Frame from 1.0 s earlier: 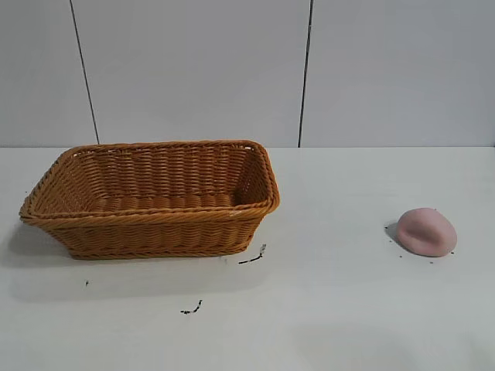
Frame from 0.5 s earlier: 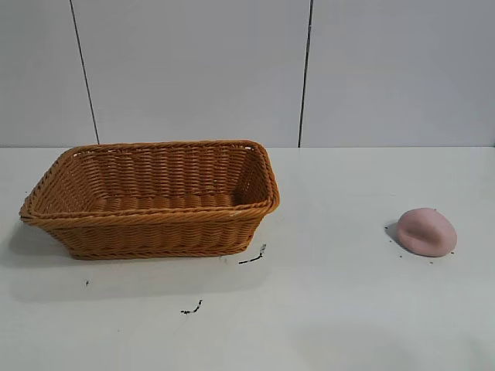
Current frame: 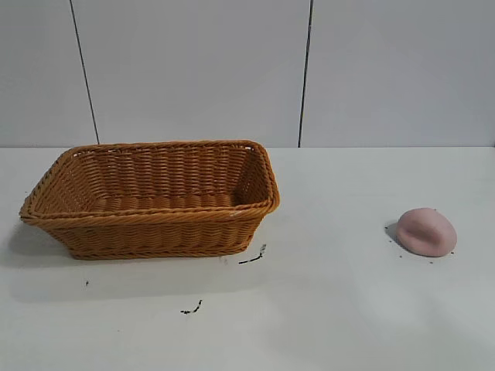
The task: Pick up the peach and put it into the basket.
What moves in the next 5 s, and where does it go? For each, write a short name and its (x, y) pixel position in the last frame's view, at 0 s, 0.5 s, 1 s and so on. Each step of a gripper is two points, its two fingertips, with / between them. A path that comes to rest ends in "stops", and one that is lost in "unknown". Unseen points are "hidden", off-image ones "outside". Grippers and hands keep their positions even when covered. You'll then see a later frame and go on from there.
pink peach: (426, 232) (426, 232) (426, 232) (426, 232) (426, 229) (434, 185) (429, 69) (351, 58) (264, 130) (187, 194) (183, 199)
black gripper: outside outside (409, 192)/(485, 186) (402, 208)/(475, 203) (409, 224)/(457, 218) (432, 189)/(451, 179) (426, 73)/(446, 62) (346, 63)/(368, 51) (251, 137)/(282, 125) (166, 192)/(207, 181) (153, 115)/(215, 107)

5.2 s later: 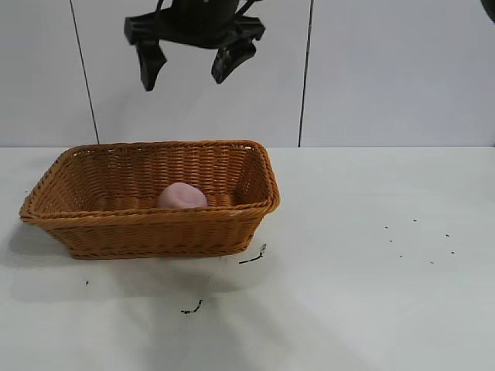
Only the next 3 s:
black gripper: (148, 90)/(218, 83) (301, 71)/(364, 69) (391, 48)/(461, 50) (417, 36)/(493, 38) outside outside outside

